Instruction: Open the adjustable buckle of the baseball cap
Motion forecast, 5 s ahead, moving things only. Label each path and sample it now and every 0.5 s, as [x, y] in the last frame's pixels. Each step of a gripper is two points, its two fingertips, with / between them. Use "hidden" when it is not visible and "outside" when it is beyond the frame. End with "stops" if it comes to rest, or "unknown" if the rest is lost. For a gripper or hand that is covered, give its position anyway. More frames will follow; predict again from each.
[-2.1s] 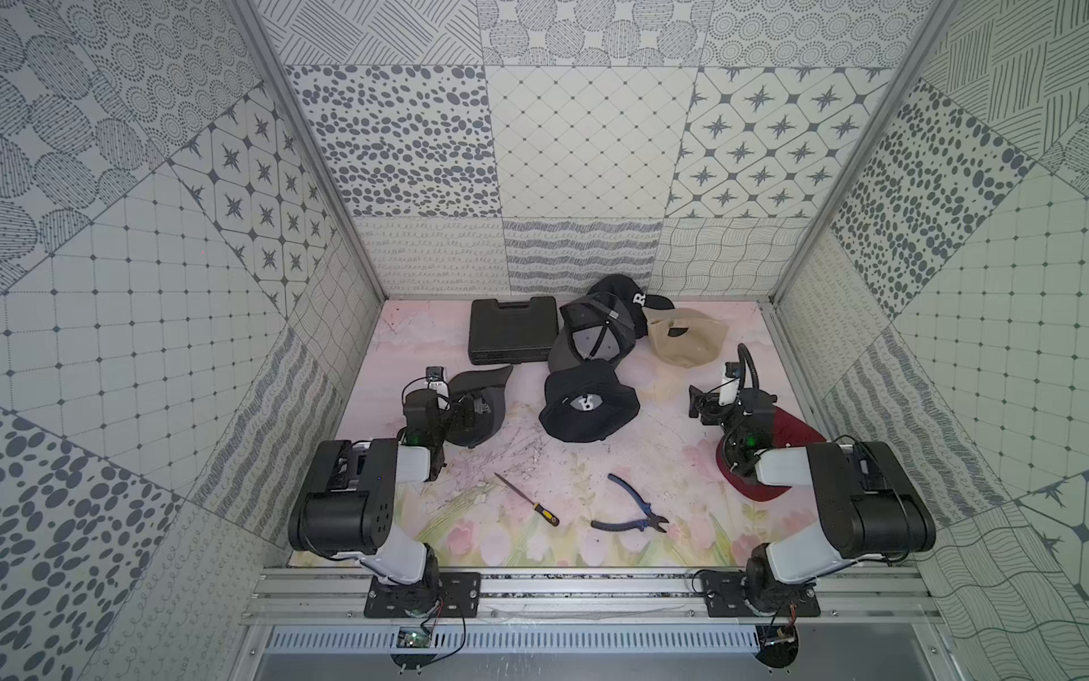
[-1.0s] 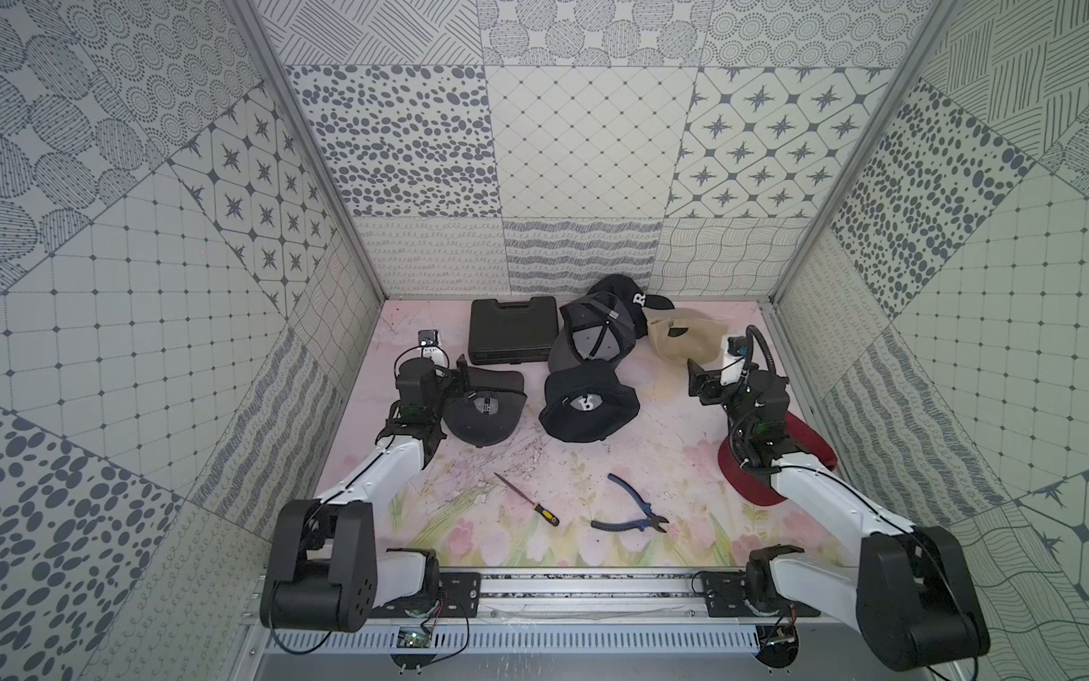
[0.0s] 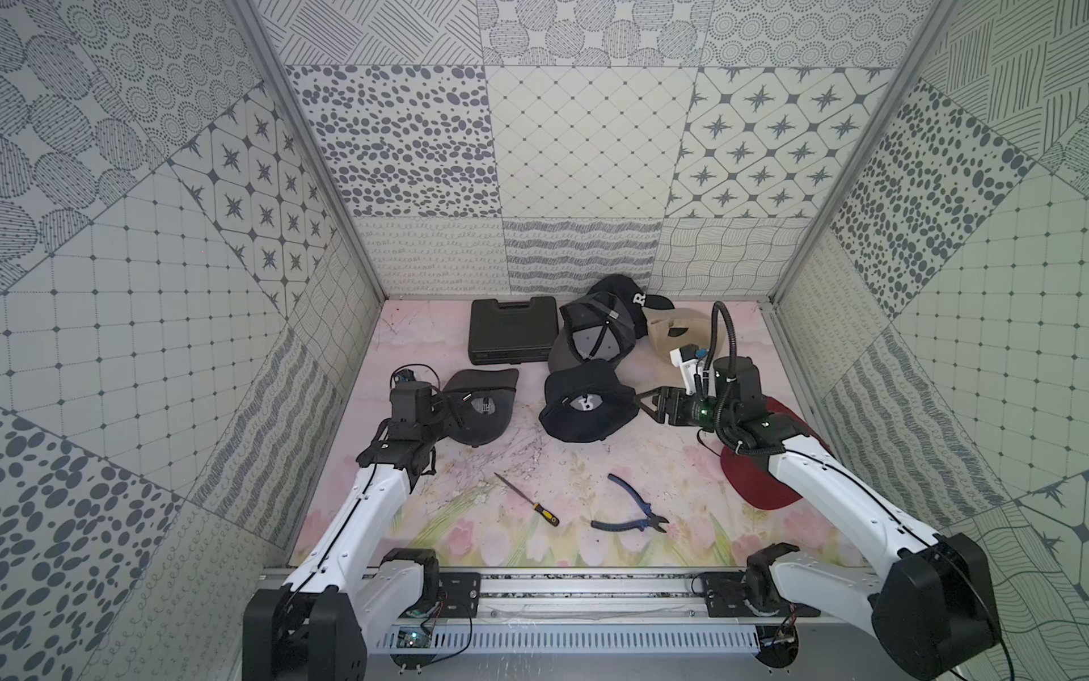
grey baseball cap with white lettering: [478, 405] [473, 405] [486, 396] [527, 377] [573, 377] [594, 392] stops
robot's left gripper: [427, 419]/[453, 406] [429, 449]/[450, 433] [455, 424]/[455, 423] [479, 375]/[480, 375] [537, 353]/[538, 353] [562, 361]/[562, 362] [564, 364]/[565, 365] [556, 358]/[573, 371] [559, 364]/[574, 391] [578, 357]/[587, 386] [591, 362]/[596, 387]
robot's right gripper: [635, 399]/[652, 400] [620, 410]/[634, 410] [607, 414]/[618, 412] [608, 393]/[620, 385] [600, 383]/[611, 372] [596, 378]/[609, 366] [597, 384]/[605, 376] [598, 386]/[600, 384] [608, 380]/[610, 378] [604, 388]/[604, 386] [602, 388]/[602, 385]

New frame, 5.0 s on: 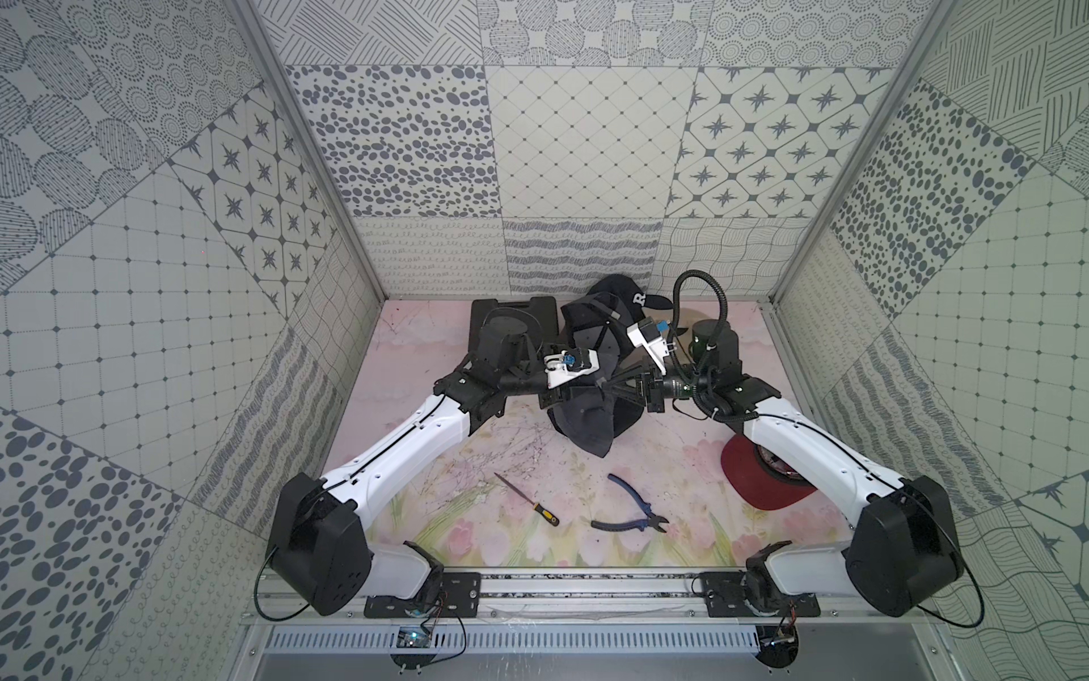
grey baseball cap with white lettering: [592, 398] [595, 400] [598, 403] [601, 403] [603, 403] [606, 402] [613, 405] [615, 405] [610, 398] stops
robot's left gripper: [591, 362]/[596, 387] [596, 375]/[597, 376] [599, 374]/[599, 375] [601, 373]/[602, 373] [602, 375]/[603, 375] [605, 370]/[605, 371] [613, 365]/[613, 366] [612, 366]/[612, 367] [605, 359]/[605, 360] stops
robot's right gripper: [602, 388]/[602, 385] [603, 380]/[603, 378] [627, 369]/[635, 356] [604, 366]/[612, 356] [603, 359]/[610, 353] [605, 361]/[606, 360] [610, 370]/[610, 369] [611, 383]/[616, 374] [625, 377]/[639, 366] [615, 384]/[624, 379] [609, 378]/[615, 376]

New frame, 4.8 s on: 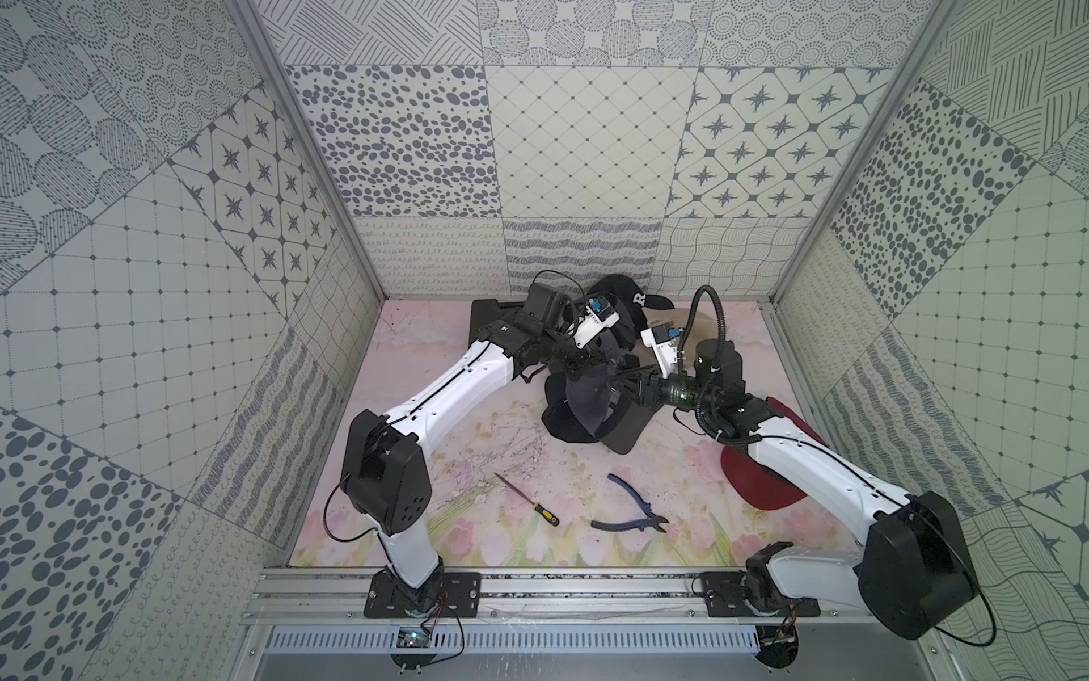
robot's left gripper: [605, 358]/[606, 359] [605, 360]/[605, 360] [596, 361]/[601, 370] [595, 367]/[600, 379] [602, 370]/[607, 387] [607, 374]/[608, 375] [611, 361]/[611, 361] [612, 352]/[612, 353] [605, 346]/[615, 361] [603, 364]/[610, 382] [607, 374]/[612, 398]
robot's right gripper: [610, 380]/[617, 377] [610, 376]/[611, 375] [610, 381]/[611, 380] [615, 389]/[615, 388] [614, 393]/[614, 393] [615, 387]/[616, 386] [616, 379]/[617, 379] [618, 380]/[619, 380] [625, 387]/[625, 386] [625, 399]/[626, 398] [623, 403]/[624, 402]

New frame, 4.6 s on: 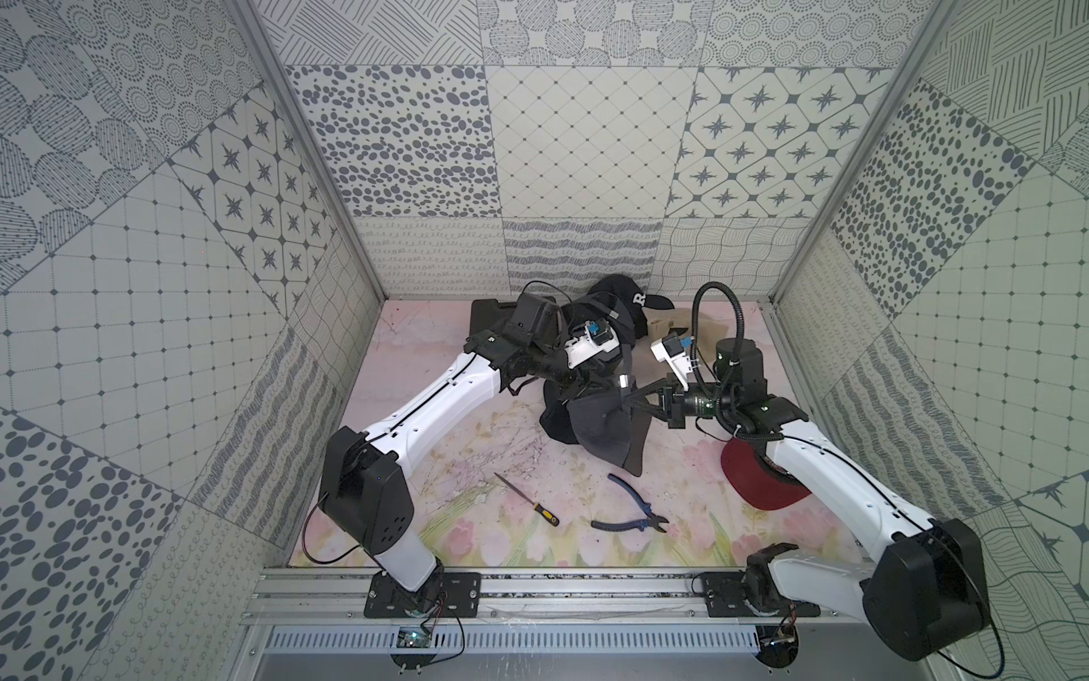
grey baseball cap with white lettering: [609, 417] [610, 418] [610, 418] [611, 419] [612, 407] [614, 396] [613, 416] [607, 407] [602, 412] [599, 408] [596, 402]
robot's left gripper: [603, 369]/[609, 388] [608, 371]/[614, 401] [610, 369]/[615, 397] [618, 371]/[620, 386] [622, 370]/[622, 370] [624, 358]/[625, 358] [611, 353]/[623, 382] [597, 356]/[604, 385] [603, 365]/[608, 393] [611, 365]/[615, 389] [613, 371]/[614, 372]

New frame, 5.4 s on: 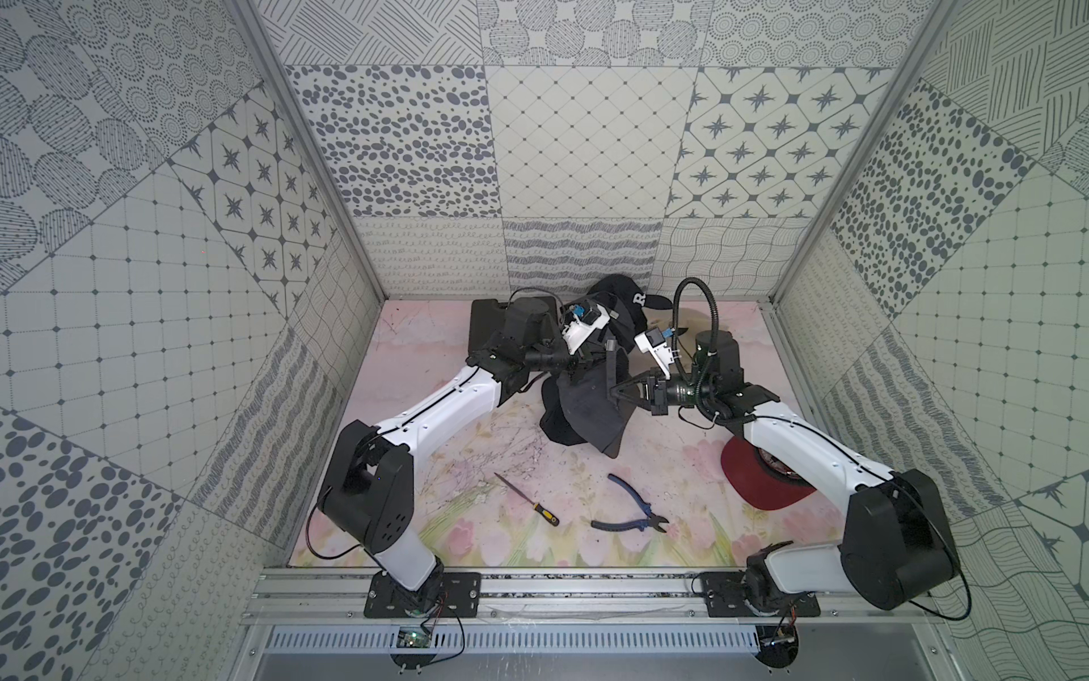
grey baseball cap with white lettering: [594, 397] [596, 360] [570, 331] [494, 322] [432, 362] [421, 391] [409, 413] [394, 409] stops
robot's left gripper: [613, 353]/[614, 354] [606, 318]/[607, 319] [571, 280]/[572, 281] [481, 267]/[482, 267] [417, 323]/[418, 323] [401, 346]/[440, 338] [456, 335]/[490, 333] [522, 363]/[550, 369] [533, 372]/[559, 378] [539, 380]/[561, 387] [543, 382]/[565, 391]
robot's right gripper: [611, 393]/[611, 392] [627, 399]/[637, 388] [652, 369]/[673, 366] [653, 374]/[674, 372] [648, 380]/[670, 378] [640, 383]/[666, 381] [625, 384]/[650, 381] [620, 401]/[643, 405] [618, 409]/[644, 414] [616, 412]/[636, 421] [614, 417]/[620, 421]

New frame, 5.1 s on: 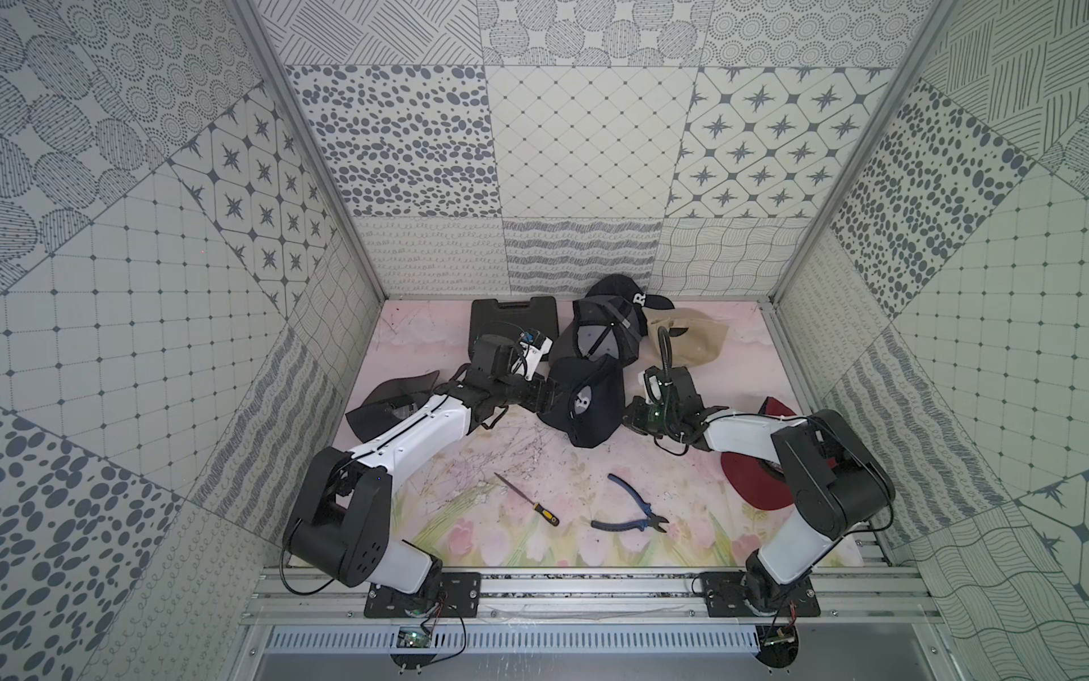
dark navy baseball cap with white emblem: [582, 402] [596, 398] [612, 394] [617, 393] [620, 390] [626, 378] [630, 373] [633, 355] [618, 369] [597, 397] [596, 397]
robot's left gripper: [544, 380]/[566, 390] [553, 347]/[578, 364] [568, 337]/[588, 361] [595, 358]/[610, 384] [607, 366]/[607, 366] [608, 349]/[608, 350] [608, 348]/[609, 348] [584, 334]/[605, 348] [598, 341]/[612, 363] [612, 355]/[621, 381] [615, 368]/[619, 382]
robot's right gripper: [616, 417]/[617, 417] [627, 391]/[629, 391] [640, 383]/[642, 382] [635, 385]/[637, 383] [625, 386]/[651, 371] [660, 410]/[689, 407] [656, 404]/[669, 404] [663, 372]/[665, 372] [654, 371]/[656, 370] [638, 384]/[640, 382] [637, 383]/[638, 381]

